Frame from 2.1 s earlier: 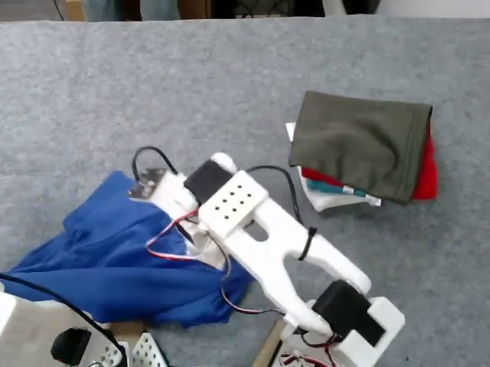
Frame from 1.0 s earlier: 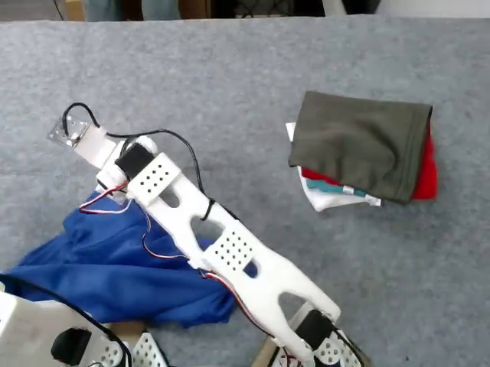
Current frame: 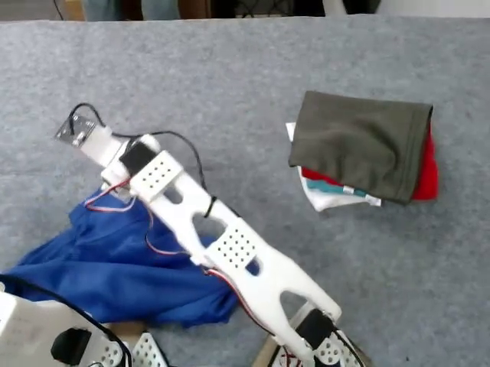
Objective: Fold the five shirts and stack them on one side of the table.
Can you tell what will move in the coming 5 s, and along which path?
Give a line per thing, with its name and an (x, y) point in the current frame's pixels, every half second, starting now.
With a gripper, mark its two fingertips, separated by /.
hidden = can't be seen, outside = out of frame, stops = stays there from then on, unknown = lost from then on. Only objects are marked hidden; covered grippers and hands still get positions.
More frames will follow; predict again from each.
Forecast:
blue T-shirt: (136, 260) (142, 250) (149, 239) (153, 234) (153, 237) (152, 239) (152, 239) (152, 239) (152, 239) (152, 242) (156, 258)
left gripper: (5, 278)/(8, 281) (26, 255)/(33, 258) (47, 232)/(58, 236) (56, 226)/(69, 231) (46, 246)/(59, 253) (40, 264)/(58, 274) (38, 268)/(59, 279) (40, 264)/(56, 272) (38, 265)/(43, 268) (21, 270)/(25, 274) (6, 283)/(10, 287)
right gripper: (116, 188)/(121, 184) (148, 137)/(163, 131) (180, 86)/(205, 78) (189, 83)/(216, 74) (163, 154)/(183, 143) (165, 179)/(175, 173) (173, 177)/(178, 174) (173, 177)/(178, 174) (176, 178)/(180, 175) (188, 190)/(193, 187) (216, 233)/(222, 229)

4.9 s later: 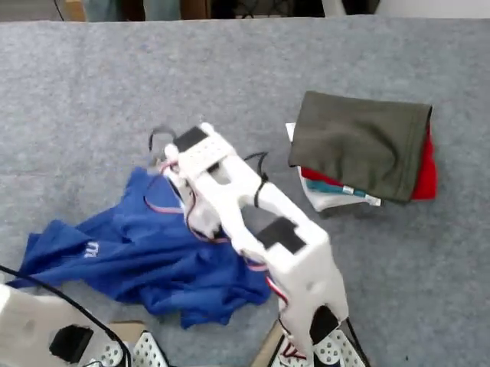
blue T-shirt: (155, 258) (157, 261) (153, 256) (152, 257) (152, 255) (153, 251) (147, 229) (115, 225) (92, 238) stops
left gripper: (5, 284)/(9, 288) (11, 277)/(15, 281) (11, 277)/(15, 281) (11, 278)/(15, 282) (12, 278)/(16, 282) (14, 275)/(19, 279) (8, 250)/(12, 255) outside (6, 258)/(11, 262) (6, 262)/(11, 265) (7, 267)/(12, 271)
right gripper: (217, 234)/(222, 231) (211, 231)/(220, 223) (161, 195)/(176, 181) (139, 194)/(148, 183) (138, 186)/(142, 182) (138, 166)/(142, 162) (129, 117)/(134, 114) (191, 44)/(199, 40) (185, 106)/(198, 98) (169, 189)/(185, 179) (203, 231)/(219, 222)

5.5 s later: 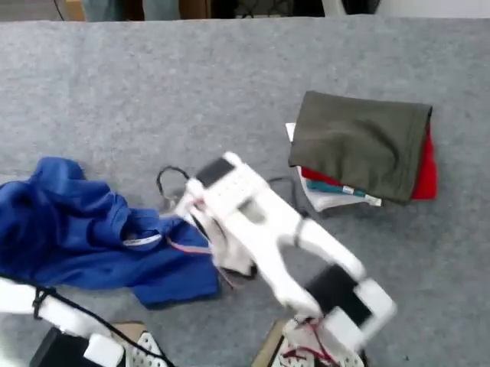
blue T-shirt: (96, 237) (96, 237) (101, 239) (128, 252) (149, 261) (148, 261) (136, 274) (130, 278) stops
right gripper: (236, 272)/(253, 265) (187, 252)/(197, 246) (159, 240)/(164, 236) (213, 265)/(220, 260) (245, 273)/(254, 267) (188, 215)/(202, 204) (141, 223)/(156, 211) (125, 209)/(140, 197) (116, 208)/(132, 196) (129, 214)/(144, 202) (191, 194)/(208, 191)

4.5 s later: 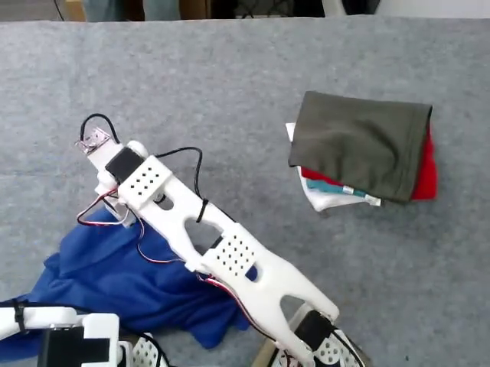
blue T-shirt: (130, 278) (133, 279) (133, 279) (133, 279) (133, 279) (133, 279) (145, 281) (157, 285) (152, 289) stops
right gripper: (129, 214)/(144, 202) (191, 194)/(208, 191) (188, 228)/(203, 223) (161, 225)/(176, 217) (167, 203)/(182, 196) (152, 229)/(159, 223) (198, 236)/(204, 232) (234, 246)/(242, 241) (224, 241)/(236, 235) (181, 219)/(195, 210) (173, 217)/(188, 212)

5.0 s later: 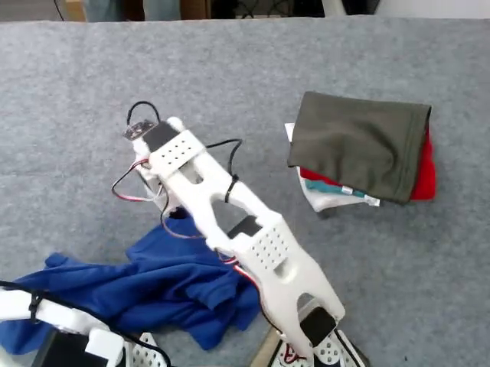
blue T-shirt: (152, 289) (152, 289) (152, 289) (150, 274) (148, 201) (159, 132) (164, 187) (144, 185) (143, 170) (151, 199) (158, 210)
left gripper: (1, 305)/(4, 309) (1, 305)/(4, 309) (1, 305)/(4, 309) (1, 286)/(4, 290) (0, 211)/(3, 216) outside outside (0, 130)/(4, 133) (8, 115)/(12, 118) (29, 171)/(34, 173) (48, 231)/(53, 232)
right gripper: (173, 217)/(188, 212) (161, 229)/(176, 224) (172, 224)/(178, 221) (172, 187)/(178, 183) (180, 64)/(189, 61) (227, 1)/(250, 0) (242, 9)/(262, 5) (142, 29)/(149, 26) (171, 34)/(177, 32) (188, 111)/(193, 107) (213, 171)/(219, 167)

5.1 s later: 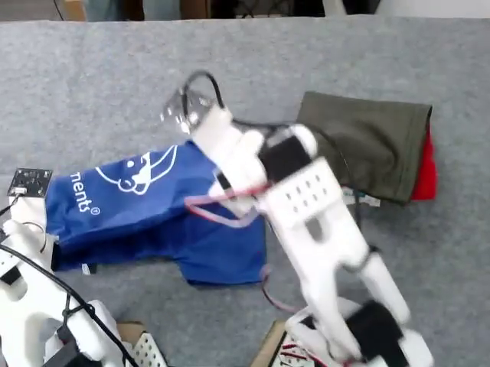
left gripper: (52, 243)/(57, 245) (51, 246)/(55, 247) (47, 248)/(51, 250) (30, 238)/(38, 239) (10, 225)/(22, 226) (33, 189)/(50, 188) (39, 184)/(51, 183) (39, 182)/(44, 182) (29, 182)/(35, 182) (25, 187)/(31, 187) (35, 188)/(41, 188)
right gripper: (219, 182)/(224, 178) (246, 245)/(251, 241) (248, 257)/(258, 247) (245, 237)/(259, 226) (242, 212)/(259, 200) (215, 160)/(233, 150) (209, 151)/(226, 144) (230, 148)/(238, 145) (203, 146)/(217, 139) (194, 214)/(205, 206) (196, 226)/(205, 219)

